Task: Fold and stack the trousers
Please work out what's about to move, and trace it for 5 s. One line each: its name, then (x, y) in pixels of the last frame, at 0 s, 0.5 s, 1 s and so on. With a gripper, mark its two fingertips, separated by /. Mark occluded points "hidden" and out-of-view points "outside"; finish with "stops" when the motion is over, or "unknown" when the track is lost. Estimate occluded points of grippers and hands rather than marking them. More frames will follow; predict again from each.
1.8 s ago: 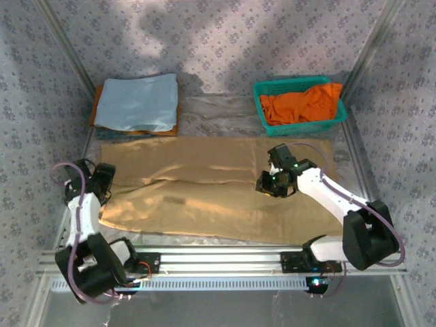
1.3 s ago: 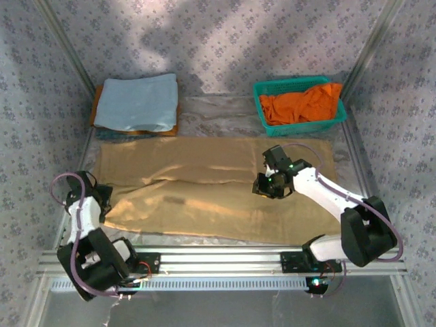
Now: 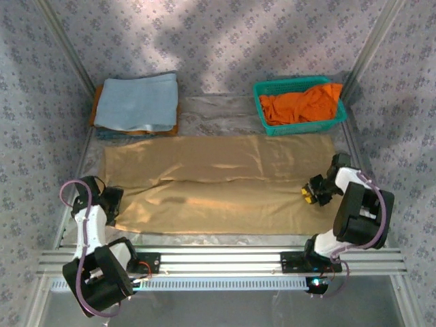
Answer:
khaki trousers: (226, 185) (226, 185) (226, 185) (227, 186) (229, 185) (230, 184) (231, 181) (231, 174) (225, 168) (220, 163) (221, 161)
robot's left gripper: (114, 216)/(119, 196) (104, 219)/(111, 198) (108, 231)/(114, 213) (109, 224)/(110, 220) (111, 211)/(111, 211) (109, 202)/(109, 202) (108, 197)/(108, 197) (107, 191)/(107, 191) (104, 163)/(104, 163) (111, 147)/(111, 147) (114, 143)/(122, 132)
robot's right gripper: (304, 193)/(306, 198) (291, 179)/(295, 185) (284, 182)/(288, 188) (290, 184)/(295, 190) (301, 201)/(307, 213) (288, 221)/(294, 233) (286, 228)/(289, 235) (292, 213)/(292, 213) (292, 156)/(292, 156) (284, 143)/(285, 144) (280, 141)/(287, 144)

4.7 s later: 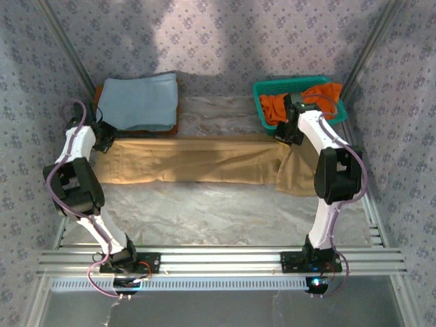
khaki trousers: (219, 161) (222, 161) (221, 162) (218, 172) (217, 186) stops
robot's left gripper: (112, 140)/(112, 140) (111, 146)/(124, 129) (141, 157)/(141, 157) (132, 185)/(132, 185) (122, 188)/(123, 185) (154, 183)/(163, 177) (153, 186)/(162, 180) (149, 190)/(158, 183) (137, 189)/(144, 182) (129, 192)/(137, 181) (139, 195)/(151, 182)
robot's right gripper: (284, 142)/(284, 142) (277, 139)/(286, 142) (227, 158)/(228, 158) (230, 184)/(231, 184) (244, 186)/(247, 186) (283, 198)/(292, 203) (290, 208)/(291, 209) (316, 164)/(317, 165) (336, 141)/(336, 141) (332, 135)/(333, 136) (279, 164)/(286, 171)

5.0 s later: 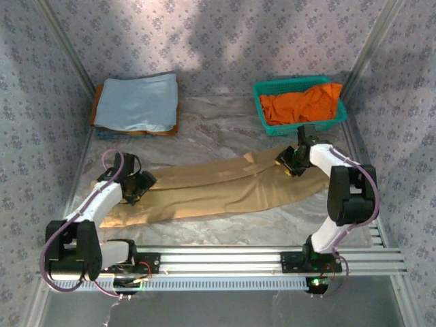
khaki trousers: (217, 188) (217, 188) (217, 188) (217, 188) (216, 186) (216, 184) (215, 183) (215, 183) (215, 183) (214, 181) (212, 180)
robot's left gripper: (139, 196)/(152, 183) (145, 192)/(154, 180) (146, 187)/(150, 182) (146, 177)/(146, 177) (138, 177)/(145, 168) (137, 165)/(147, 154) (148, 172)/(152, 168) (149, 164)/(152, 161) (135, 152)/(146, 141) (142, 193)/(152, 179) (132, 179)/(139, 165)
robot's right gripper: (278, 162)/(285, 170) (275, 157)/(281, 163) (278, 160)/(278, 161) (278, 158)/(278, 159) (277, 144)/(279, 146) (270, 138)/(274, 141) (234, 154)/(235, 155) (235, 151)/(236, 151) (240, 142)/(242, 143) (277, 161)/(283, 164) (293, 168)/(298, 173)

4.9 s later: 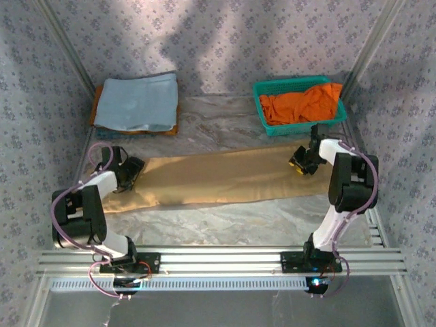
khaki trousers: (213, 178) (208, 184) (206, 185) (202, 185) (190, 185) (171, 186) stops
robot's left gripper: (133, 180)/(140, 166) (119, 178)/(128, 163) (128, 175)/(139, 159) (131, 177)/(141, 162) (129, 179)/(140, 163) (128, 183)/(138, 168) (128, 181)/(138, 165) (130, 181)/(139, 165) (167, 169)/(180, 160) (176, 177)/(187, 170) (175, 179)/(187, 171)
robot's right gripper: (293, 165)/(298, 170) (307, 171)/(314, 179) (319, 181)/(330, 193) (321, 180)/(321, 180) (275, 145)/(276, 145) (198, 157)/(199, 158) (176, 174)/(184, 176) (187, 162)/(196, 164) (232, 175)/(237, 176) (239, 177)/(247, 181) (241, 186)/(249, 189)

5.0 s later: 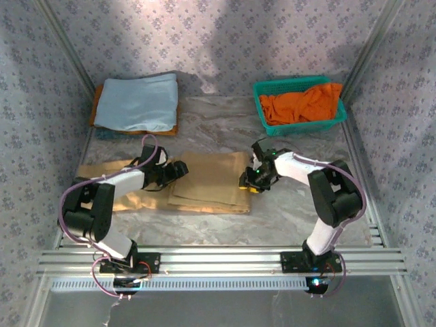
khaki trousers: (168, 185) (170, 185) (175, 184) (221, 184) (226, 184) (212, 185) (198, 185) stops
robot's left gripper: (175, 179)/(187, 172) (173, 182)/(185, 174) (168, 183)/(183, 174) (155, 175)/(173, 164) (142, 193)/(152, 185) (151, 194)/(151, 194) (152, 194)/(152, 194) (152, 194)/(152, 194) (137, 195)/(143, 187) (161, 179)/(169, 174) (161, 193)/(168, 187)
robot's right gripper: (241, 186)/(249, 189) (243, 190)/(252, 193) (250, 191)/(251, 192) (307, 181)/(307, 181) (301, 159)/(301, 159) (200, 162)/(201, 162) (163, 181)/(164, 181) (159, 183)/(160, 183) (162, 188)/(174, 188) (219, 184)/(220, 184) (225, 207)/(226, 207)

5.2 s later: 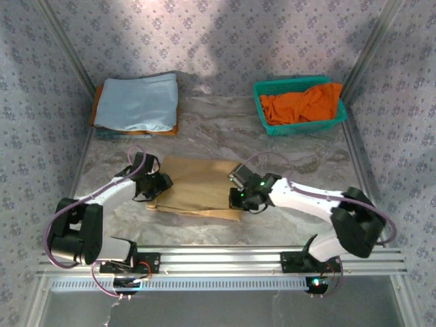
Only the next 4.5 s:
khaki trousers: (198, 188) (196, 188) (196, 189) (208, 189) (227, 188) (231, 186) stops
robot's left gripper: (162, 190)/(169, 185) (155, 191)/(168, 184) (162, 205)/(175, 200) (172, 187)/(183, 184) (214, 159)/(226, 160) (192, 171)/(207, 172) (198, 224)/(208, 225) (206, 222)/(212, 222) (206, 223)/(208, 223) (202, 223)/(202, 223)
robot's right gripper: (232, 205)/(234, 205) (244, 189)/(254, 191) (227, 158)/(229, 158) (244, 181)/(244, 181) (260, 212)/(260, 212) (253, 204)/(255, 205) (241, 206)/(243, 206) (242, 205)/(244, 206) (242, 205)/(245, 205) (246, 202)/(247, 202)

